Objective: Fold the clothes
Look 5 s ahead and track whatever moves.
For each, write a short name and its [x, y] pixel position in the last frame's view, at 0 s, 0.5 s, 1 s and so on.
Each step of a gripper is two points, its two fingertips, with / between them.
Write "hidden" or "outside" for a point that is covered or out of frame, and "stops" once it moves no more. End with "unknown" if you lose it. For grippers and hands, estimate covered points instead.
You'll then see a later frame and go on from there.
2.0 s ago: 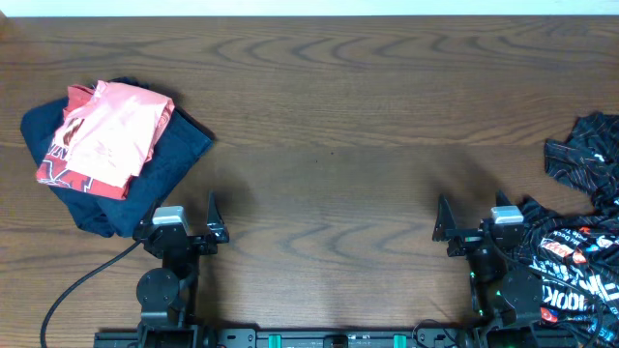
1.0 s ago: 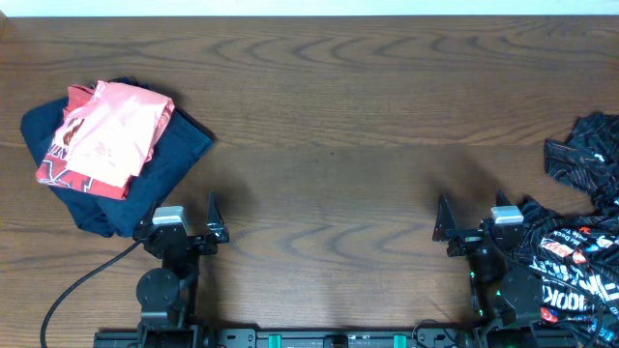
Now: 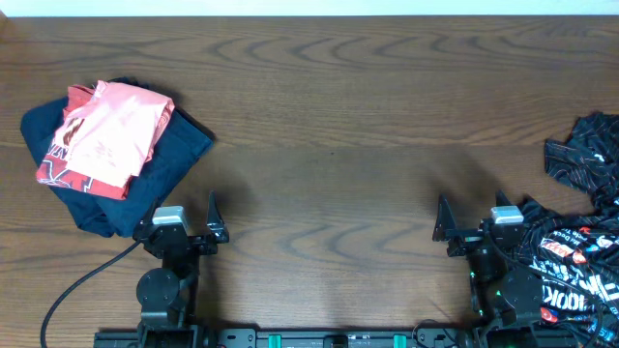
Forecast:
black printed jersey shirt: [574, 235] [574, 235] [574, 235] [574, 235] [574, 235] [574, 235] [574, 235] [534, 218] [468, 208] stops
robot's left gripper: [162, 199]/[212, 194] [162, 199]/[212, 194] [165, 199]/[214, 195] [166, 207]/[217, 202] [169, 216]/[220, 208] [170, 216]/[221, 208] [169, 212]/[220, 204] [168, 195]/[219, 188] [183, 184]/[231, 177] [250, 171]/[289, 173] [304, 194]/[332, 200]
robot's right gripper: [442, 196]/[494, 192] [442, 196]/[494, 192] [436, 197]/[487, 190] [446, 204]/[499, 203] [452, 211]/[502, 227] [481, 242]/[507, 266] [496, 256]/[496, 256] [398, 187]/[398, 187] [329, 158]/[361, 153] [429, 174]/[474, 189] [469, 185]/[515, 207]

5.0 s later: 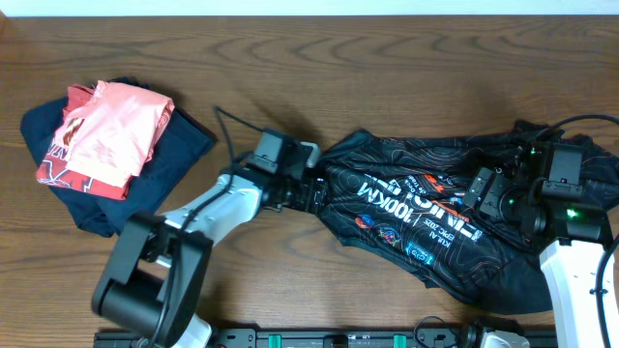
black printed jersey shirt: [468, 208] [452, 198] [376, 175] [354, 167] [355, 167] [353, 169] [347, 174] [344, 176] [344, 171] [363, 147] [361, 169]
robot's left gripper: [304, 194]/[332, 200] [296, 160]/[297, 160] [211, 104]/[253, 98] [246, 218]/[290, 208] [294, 234]/[333, 233] [296, 244]/[297, 243] [246, 224]/[247, 224] [240, 224]/[241, 223] [240, 218]/[241, 218] [217, 147]/[218, 147] [191, 121]/[193, 121]
robot's right gripper: [469, 185]/[515, 207] [474, 191]/[522, 214] [479, 191]/[526, 215] [480, 191]/[527, 215] [484, 192]/[531, 218] [482, 197]/[529, 223] [474, 214]/[514, 244] [483, 220]/[511, 248] [500, 235]/[500, 235] [583, 173]/[583, 173] outside

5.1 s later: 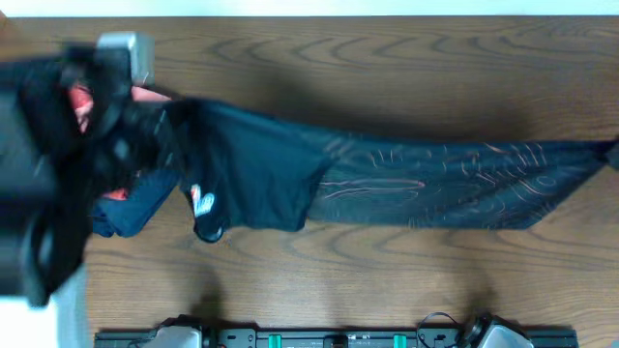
black printed jersey shirt: [360, 176] [379, 110] [387, 42] [395, 88] [395, 140] [389, 153] [387, 147] stops
robot's left gripper: [200, 100]/[201, 100] outside outside [266, 131]/[267, 131] [259, 233]/[260, 233] [269, 173]/[270, 172] [278, 142]/[279, 142] [258, 177]/[289, 168] [249, 208]/[282, 204] [263, 220]/[265, 220] [289, 150]/[290, 149]
robot's right gripper: outside [603, 24]/[603, 24] outside [603, 154]/[603, 154] [576, 235]/[576, 235] [560, 193]/[560, 193] [550, 166]/[559, 174] [537, 179]/[560, 199] [524, 214]/[543, 232] stops

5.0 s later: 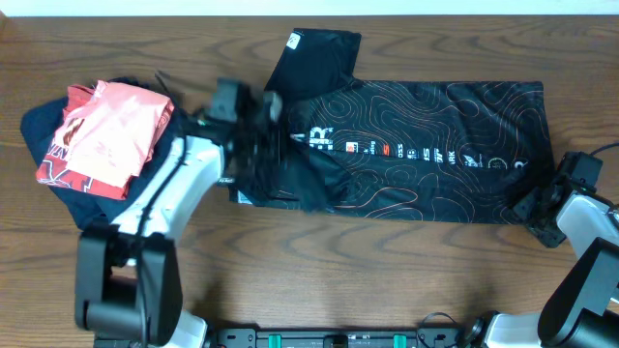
black printed jersey shirt: [389, 144] [389, 144] [389, 144] [389, 144] [390, 156] [393, 177] stops
robot's left gripper: [289, 150]/[290, 149] [267, 153]/[272, 153] [233, 173]/[270, 165] [229, 180]/[265, 172] [248, 194]/[249, 194] [246, 223]/[247, 223] [238, 144]/[273, 139] [260, 91]/[291, 90] [295, 101]/[307, 102] [291, 104]/[291, 104] [288, 115]/[289, 114]
robot's right gripper: [525, 214]/[543, 232] [523, 211]/[544, 231] [542, 182]/[567, 205] [530, 199]/[558, 222] [546, 219]/[550, 222] [555, 235]/[570, 249] [558, 171]/[582, 196] [529, 166]/[554, 189] [521, 164]/[547, 185] [518, 129]/[550, 147] [527, 105]/[557, 124]

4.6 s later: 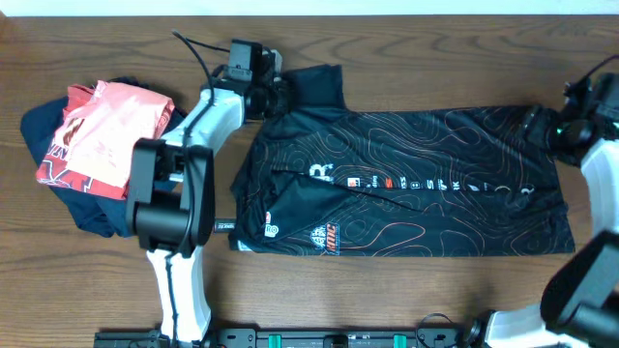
black printed jersey shirt: [393, 179] [393, 180] [394, 183] [396, 187] [396, 198] [395, 216] stops
robot's left gripper: [289, 102]/[290, 102] [287, 116]/[288, 116] [287, 118]/[288, 118] [283, 114]/[284, 114] [271, 159]/[272, 159] [270, 199]/[283, 196] [261, 211]/[285, 206] [263, 188]/[289, 184] [303, 176]/[330, 177] [323, 178]/[324, 178] [342, 184]/[343, 184]
robot's right gripper: [519, 122]/[551, 139] [523, 107]/[552, 127] [534, 114]/[538, 117] [540, 127]/[540, 127] [579, 176]/[579, 176] [592, 201]/[609, 214] [569, 199]/[594, 217] [543, 217]/[568, 235] stops

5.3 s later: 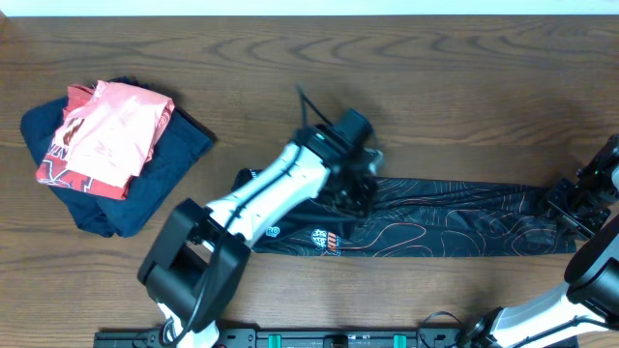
black printed jersey shirt: [399, 217] [399, 217] [399, 217] [405, 218] [406, 218] [407, 218] [408, 216] [408, 189] [397, 173] stops
robot's left gripper: [370, 220]/[371, 220] [338, 200]/[362, 206] [292, 174]/[318, 173] [292, 174]/[318, 173] [287, 183]/[313, 182] [281, 192]/[306, 192] [280, 201]/[308, 201] [285, 164]/[311, 163] [266, 159]/[301, 151] [259, 159]/[297, 152] [259, 161]/[296, 154]
robot's right gripper: [540, 216]/[565, 234] [538, 217]/[565, 235] [542, 233]/[542, 233] [569, 223]/[570, 224] [571, 221]/[595, 236] [554, 217]/[561, 221] [545, 221]/[551, 226] [535, 184]/[546, 191] [536, 171]/[559, 183] [546, 168]/[575, 178] [540, 182]/[557, 188]

